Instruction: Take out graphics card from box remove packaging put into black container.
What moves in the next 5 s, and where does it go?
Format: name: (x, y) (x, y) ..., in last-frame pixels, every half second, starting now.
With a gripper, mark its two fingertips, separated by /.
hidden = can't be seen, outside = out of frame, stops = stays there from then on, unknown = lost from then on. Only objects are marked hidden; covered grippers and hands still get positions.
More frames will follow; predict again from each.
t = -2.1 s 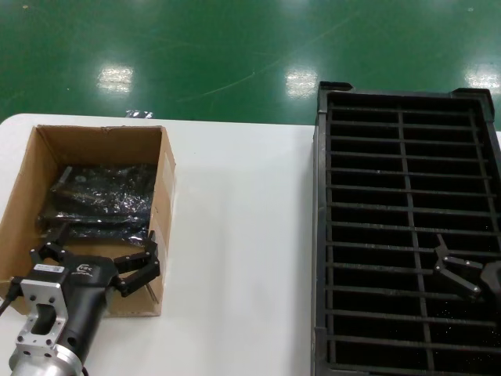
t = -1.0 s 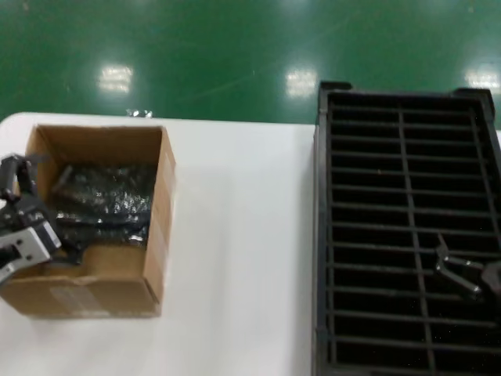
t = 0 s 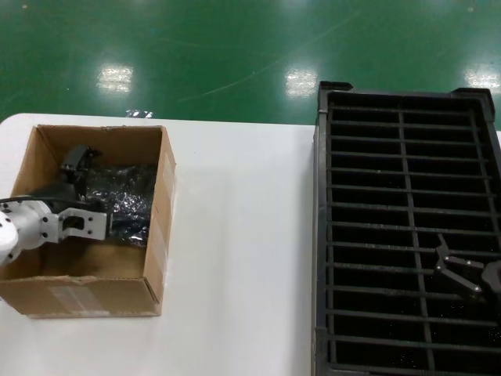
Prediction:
translucent antistatic bag: (99, 204) (100, 204) (101, 206) (101, 208) (98, 198) (94, 160) (96, 154) (142, 189) (157, 201) stops
graphics card with silver bracket: (104, 201) (105, 202) (106, 204) (106, 206) (104, 194) (99, 157) (100, 149) (144, 185) (159, 197) stops
robot's left gripper: (98, 155)/(94, 216) (104, 158)/(100, 209) (104, 176)/(102, 203) (102, 186)/(101, 197) (93, 172)/(93, 176) (72, 144)/(72, 148) (71, 130)/(71, 135) (141, 178)/(141, 182) (152, 187)/(151, 191) stops
robot's right gripper: (433, 240)/outside (433, 240)/outside (433, 240)/outside (433, 240)/outside (433, 240)/outside (433, 240)/outside (433, 240)/outside (433, 240)/outside (427, 234)/outside (341, 202)/(422, 179) (279, 221)/(341, 187)

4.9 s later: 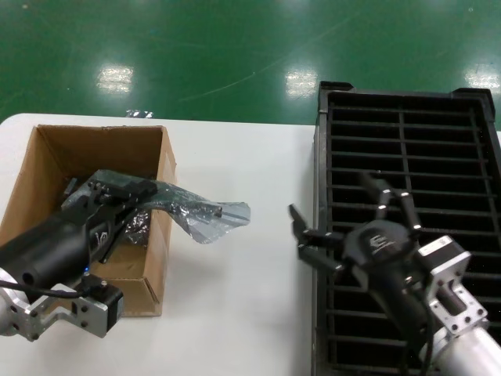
translucent antistatic bag: (157, 201) (157, 201) (157, 201) (152, 202) (148, 203) (147, 204) (149, 205) (153, 205) (171, 213) stops
graphics card with silver bracket: (159, 197) (159, 197) (159, 197) (159, 198) (158, 199) (158, 199) (158, 201) (161, 203) (173, 212) (179, 218) (179, 212)
robot's right gripper: (291, 217)/(359, 183) (247, 218)/(284, 193) (231, 229)/(247, 215) (210, 220)/(213, 215) (190, 223)/(193, 219) (185, 234)/(190, 226) (172, 228)/(185, 208) (173, 219)/(180, 208) (179, 217)/(185, 208) (162, 229)/(168, 219) (155, 218)/(161, 208)

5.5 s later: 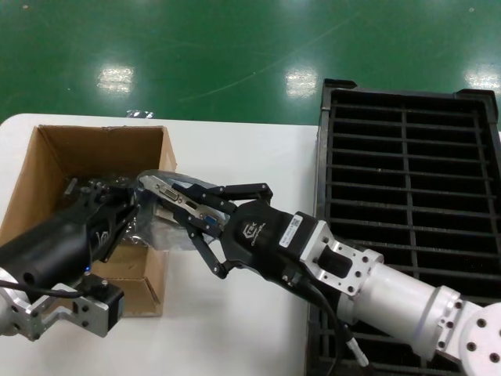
translucent antistatic bag: (172, 211) (181, 196) (190, 181) (189, 185) (185, 194) (182, 203) stops
graphics card with silver bracket: (179, 206) (223, 183) (267, 160) (299, 174) (329, 197) (358, 221) (367, 265) (371, 314) (383, 311) (384, 306) (385, 300)
robot's right gripper: (165, 208)/(171, 198) (177, 197)/(184, 186) (244, 169)/(252, 157) (360, 178)/(369, 168) (375, 218)/(384, 208) (361, 220)/(369, 210) (321, 275)/(325, 262) (364, 347)/(362, 334) (379, 328)/(377, 315) (379, 319)/(378, 307) (383, 304)/(383, 292)

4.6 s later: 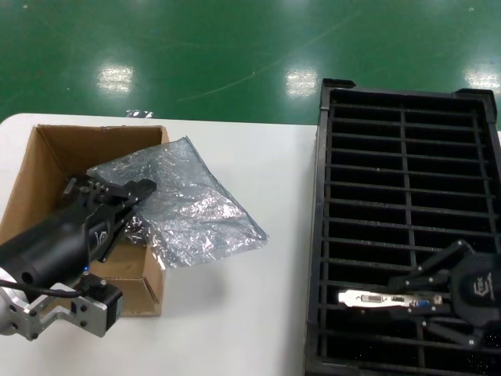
translucent antistatic bag: (181, 205) (181, 205) (181, 205) (181, 205) (181, 205) (181, 205) (181, 205) (181, 206) (240, 227) (267, 240) (254, 236)
graphics card with silver bracket: (384, 305) (386, 301) (387, 306) (387, 313) (387, 315) (380, 316) (376, 321) stops
robot's left gripper: (152, 187)/(151, 191) (152, 187)/(151, 191) (152, 187)/(151, 191) (152, 187)/(151, 191) (152, 187)/(151, 191) (152, 187)/(151, 191) (152, 187)/(151, 191) (154, 189)/(153, 193) (213, 234)/(214, 239) (242, 258)/(246, 260) (232, 253)/(235, 256)
robot's right gripper: (379, 315)/(379, 302) (384, 305)/(383, 293) (387, 314)/(386, 302) (385, 318)/(384, 306) (385, 319)/(384, 308) (380, 323)/(378, 306) (384, 330)/(381, 294) (393, 346)/(388, 274) (403, 358)/(396, 263) stops

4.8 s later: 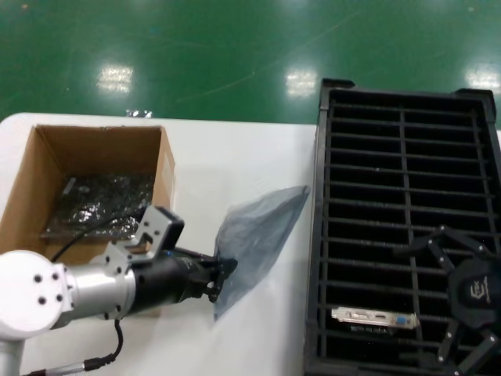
translucent antistatic bag: (254, 243) (254, 226) (258, 231) (255, 235) (250, 238) (254, 236) stops
robot's left gripper: (233, 262)/(236, 264) (228, 244)/(231, 247) (222, 229)/(230, 238) (212, 191)/(235, 215) (179, 155)/(221, 211) (123, 124)/(149, 205) (145, 133)/(183, 212) (152, 141)/(207, 212) (136, 153)/(207, 210) (106, 180)/(187, 215) (74, 222)/(157, 234)
robot's right gripper: (405, 360)/(397, 261) (405, 360)/(397, 261) (405, 360)/(397, 261) (405, 360)/(397, 261) (405, 360)/(397, 261) (403, 359)/(396, 259) (363, 322)/(377, 232) (338, 280)/(376, 204) (343, 247)/(402, 190) (375, 231)/(449, 197) (424, 238)/outside

